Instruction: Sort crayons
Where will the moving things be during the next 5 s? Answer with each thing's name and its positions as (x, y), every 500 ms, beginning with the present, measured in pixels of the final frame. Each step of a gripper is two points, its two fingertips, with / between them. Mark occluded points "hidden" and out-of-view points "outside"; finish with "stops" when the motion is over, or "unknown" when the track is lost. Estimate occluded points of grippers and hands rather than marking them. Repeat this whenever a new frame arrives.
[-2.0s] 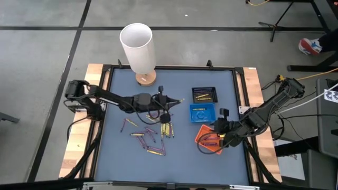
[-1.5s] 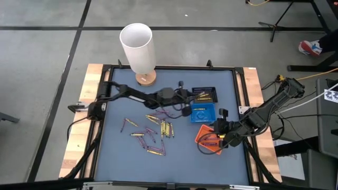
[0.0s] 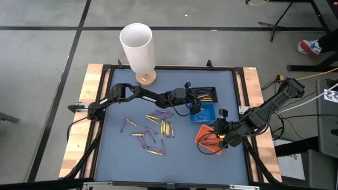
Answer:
robot's left gripper: (204, 94)/(205, 97) (206, 100)/(207, 104) (194, 112)/(194, 115) (179, 126)/(181, 128) (174, 133)/(177, 135) (172, 132)/(175, 134) (171, 132)/(174, 133) (171, 131)/(172, 132) (173, 130)/(173, 130) (175, 131)/(175, 131) (194, 125)/(194, 126)

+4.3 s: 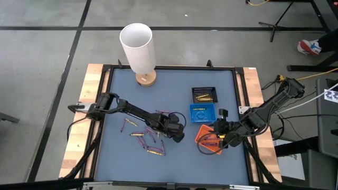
robot's left gripper: (173, 130)/(173, 130) (186, 131)/(186, 132) (202, 117)/(202, 118) (201, 113)/(201, 114) (201, 112)/(201, 114) (200, 111)/(202, 115) (199, 110)/(201, 115) (189, 103)/(191, 109) (171, 112)/(173, 118) (162, 115)/(164, 120) (161, 115)/(163, 120)
robot's right gripper: (209, 131)/(209, 126) (209, 131)/(209, 126) (209, 131)/(209, 126) (209, 131)/(209, 127) (209, 131)/(209, 127) (209, 131)/(209, 126) (209, 131)/(209, 127) (207, 126)/(207, 122) (201, 116)/(202, 111) (184, 111)/(184, 107) (171, 114)/(171, 110)

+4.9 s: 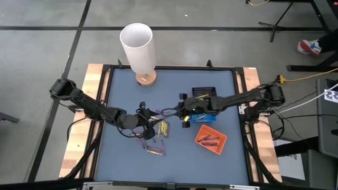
purple crayon: (167, 117) (167, 117) (167, 117) (167, 117) (167, 117) (167, 117) (169, 117) (171, 118) (185, 124) (201, 132) (208, 133)
robot's right gripper: (172, 114)/(172, 110) (170, 117)/(169, 113) (169, 119)/(169, 115) (170, 117)/(169, 113) (171, 118)/(170, 114) (171, 116)/(171, 116) (173, 115)/(173, 114) (182, 124)/(182, 123) (193, 127)/(193, 126) (209, 130)/(209, 129) (217, 137)/(218, 136)

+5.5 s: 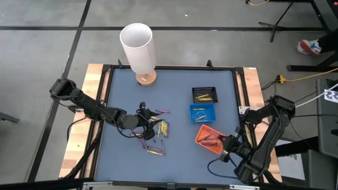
purple crayon: (214, 134) (214, 134) (213, 134) (213, 135) (210, 137) (208, 140) (206, 141) stops
robot's left gripper: (161, 115)/(163, 120) (161, 115)/(163, 120) (161, 115)/(163, 120) (161, 115)/(163, 120) (153, 119)/(155, 124) (139, 120)/(140, 124) (133, 121)/(134, 125) (133, 121)/(133, 125) (131, 122)/(131, 126) (132, 124)/(132, 125) (133, 124)/(133, 125)
robot's right gripper: (219, 136)/(219, 136) (217, 137)/(218, 136) (217, 137)/(217, 137) (217, 137)/(217, 136) (216, 139)/(218, 135) (216, 138)/(218, 135) (216, 138)/(218, 135) (216, 139)/(218, 135) (216, 139)/(218, 135) (212, 131)/(214, 127) (206, 130)/(206, 125)

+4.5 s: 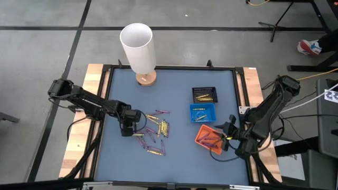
yellow crayon: hidden hidden hidden hidden (173, 100) (193, 96) (201, 96) (203, 96) (203, 97) (204, 93) (204, 93)
robot's left gripper: (132, 124)/(132, 125) (133, 124)/(133, 125) (140, 124)/(140, 125) (160, 117)/(160, 117) (172, 101)/(172, 101) (193, 96)/(193, 97) (203, 96)/(203, 96) (202, 96)/(202, 96) (201, 93)/(202, 96) (201, 93)/(202, 96) (191, 94)/(192, 98)
robot's right gripper: (212, 131)/(214, 127) (206, 130)/(206, 125) (200, 127)/(200, 122) (197, 118)/(196, 113) stops

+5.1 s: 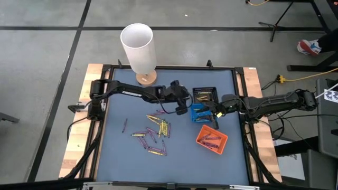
purple crayon: (164, 111) (164, 111) hidden hidden hidden hidden hidden (202, 129) (208, 133) (209, 136) (210, 138)
robot's left gripper: (188, 95)/(189, 99) (175, 105)/(176, 109) (168, 111)/(168, 115) (167, 113)/(167, 114) (170, 113)/(170, 113) (180, 119)/(180, 119) (193, 125)/(193, 126) (204, 128)/(204, 128) (210, 134)/(210, 134) stops
robot's right gripper: (197, 118)/(196, 113) (197, 117)/(196, 113) (197, 117)/(196, 113) (197, 117)/(196, 113) (197, 117)/(196, 113) (196, 114)/(196, 110) (196, 107)/(197, 103) stops

